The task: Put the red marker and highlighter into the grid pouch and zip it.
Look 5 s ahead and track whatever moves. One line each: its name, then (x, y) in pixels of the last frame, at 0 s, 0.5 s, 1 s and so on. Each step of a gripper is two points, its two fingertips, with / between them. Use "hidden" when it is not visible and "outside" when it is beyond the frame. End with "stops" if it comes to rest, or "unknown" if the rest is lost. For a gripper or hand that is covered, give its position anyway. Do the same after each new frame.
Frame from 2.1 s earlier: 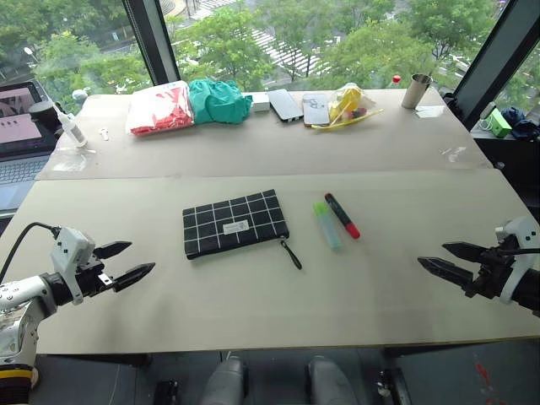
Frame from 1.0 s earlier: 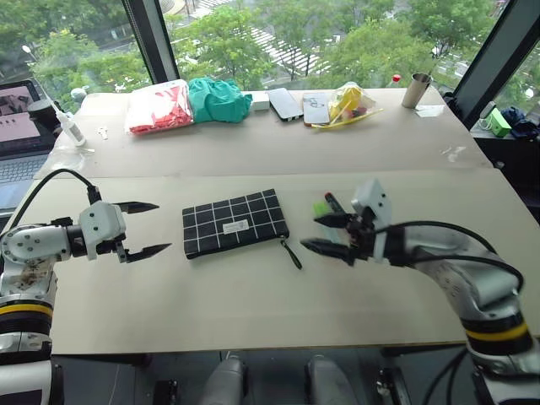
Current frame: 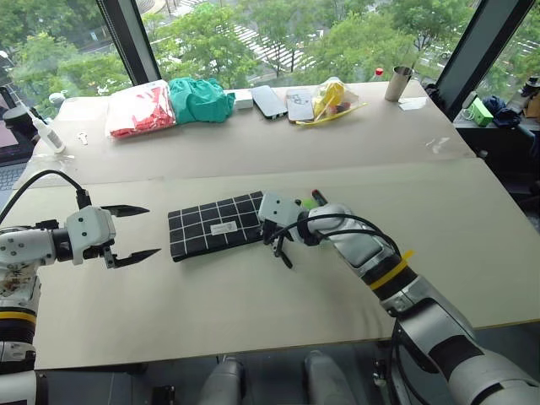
black grid pouch: (224, 225) (226, 225) (228, 223) (229, 223) (229, 226) (233, 222) (240, 212) (240, 213) (240, 215) (243, 217) (239, 211)
left gripper: (150, 211)/(161, 249) (165, 220)/(169, 258) (188, 223)/(187, 252) (204, 231)/(201, 246) (207, 246)/(207, 249) (209, 240)/(209, 243) (212, 225)/(213, 229) (214, 226)/(215, 230) stops
right gripper: (258, 216)/(256, 231) (255, 215)/(255, 232) (258, 215)/(257, 231) (266, 214)/(263, 228) (282, 211)/(276, 221) (316, 192)/(293, 211) (306, 217)/(283, 235) (288, 213)/(270, 228) (281, 221)/(278, 228) (263, 228)/(262, 233) (258, 215)/(257, 220)

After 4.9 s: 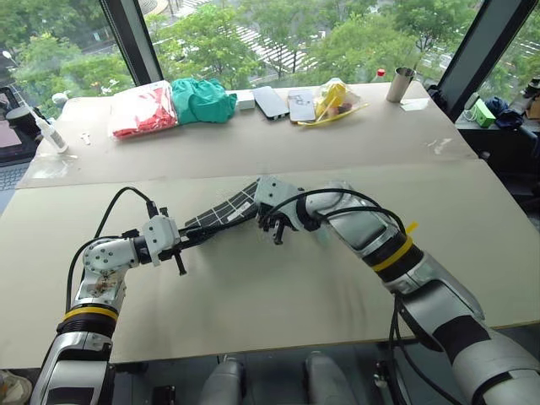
black grid pouch: (237, 209) (242, 214) (243, 213) (242, 211) (244, 210) (248, 210) (248, 209) (246, 211) (244, 205) stops
right gripper: (256, 211)/(255, 215) (252, 226)/(251, 230) (237, 228)/(236, 232) (238, 228)/(236, 233) (226, 233)/(225, 237) (217, 241)/(215, 246) (204, 240)/(202, 246) (255, 217)/(243, 232) (348, 186)/(337, 198) (335, 193)/(321, 210) (329, 193)/(317, 212)

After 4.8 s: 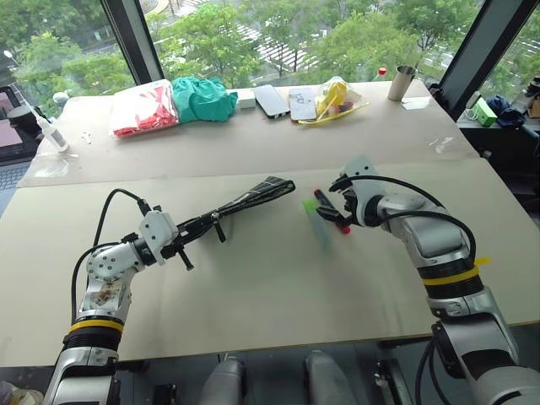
black grid pouch: (242, 203) (242, 204) (243, 205) (245, 208) (246, 212) stops
red and black marker: (332, 212) (331, 211) (334, 208) (332, 201) (309, 207) (291, 212) (272, 217) hidden hidden hidden hidden
left gripper: (213, 218)/(215, 221) (213, 218)/(215, 222) (214, 219)/(215, 222) (216, 223)/(218, 226) (219, 229)/(221, 232) (220, 230)/(222, 233) (221, 231)/(223, 234) stops
right gripper: (329, 189)/(316, 209) (330, 198)/(319, 215) (333, 203)/(326, 215) (335, 198)/(332, 207) (317, 202)/(315, 213) (297, 206)/(294, 216) (276, 211)/(274, 220) (266, 211)/(263, 225) (272, 204)/(269, 228) (293, 199)/(289, 231) (324, 207)/(311, 231)

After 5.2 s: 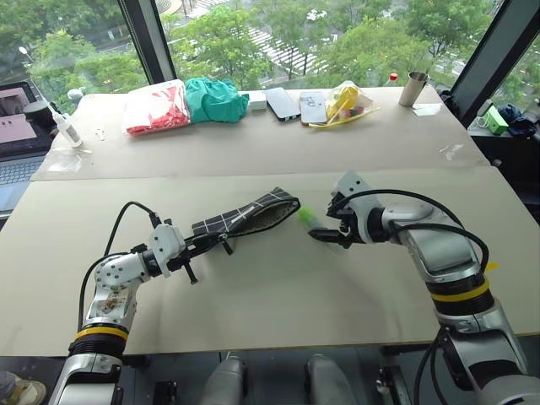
green highlighter: (319, 228) (315, 227) (344, 222) (319, 221) (293, 220) (262, 230) (259, 219) (262, 212) hidden hidden hidden
left gripper: (220, 235)/(222, 239) (220, 235)/(222, 239) (221, 235)/(223, 239) (223, 235)/(225, 239) (225, 235)/(226, 239) (225, 237)/(227, 240) (226, 234)/(228, 238) (227, 235)/(229, 238) (226, 236)/(228, 239) (228, 232)/(229, 235) (229, 227)/(231, 231)
right gripper: (326, 213)/(307, 232) (315, 224)/(307, 240) (354, 221)/(348, 234) (325, 218)/(321, 230) (297, 215)/(295, 226) (260, 224)/(259, 235) (264, 202)/(261, 224) (289, 207)/(280, 239) (282, 249)/(265, 268) (238, 243)/(220, 257) (221, 238)/(210, 250)

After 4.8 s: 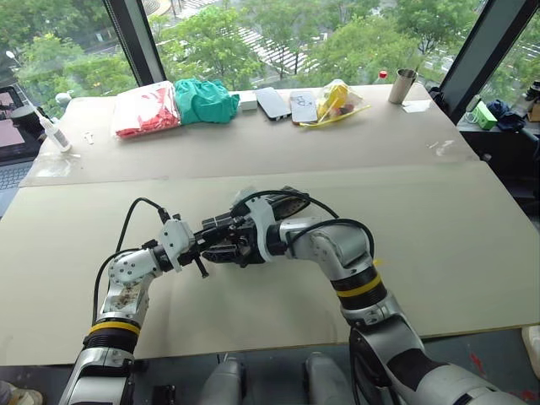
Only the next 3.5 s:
black grid pouch: (256, 214) (257, 214) (258, 213) (262, 210) (264, 220) (277, 236) (283, 245) (279, 250)
left gripper: (229, 228)/(230, 231) (230, 226)/(231, 230) (231, 225)/(232, 229) (233, 226)/(235, 229) (234, 235)/(235, 238) (245, 240)/(244, 244) (243, 242)/(240, 259) (228, 246)/(220, 283)
right gripper: (215, 241)/(202, 255) (230, 233)/(223, 242) (252, 223)/(249, 227) (309, 201)/(307, 205) (345, 204)/(340, 214) (365, 217)/(359, 234) (370, 223)/(365, 240) (364, 226)/(357, 242)

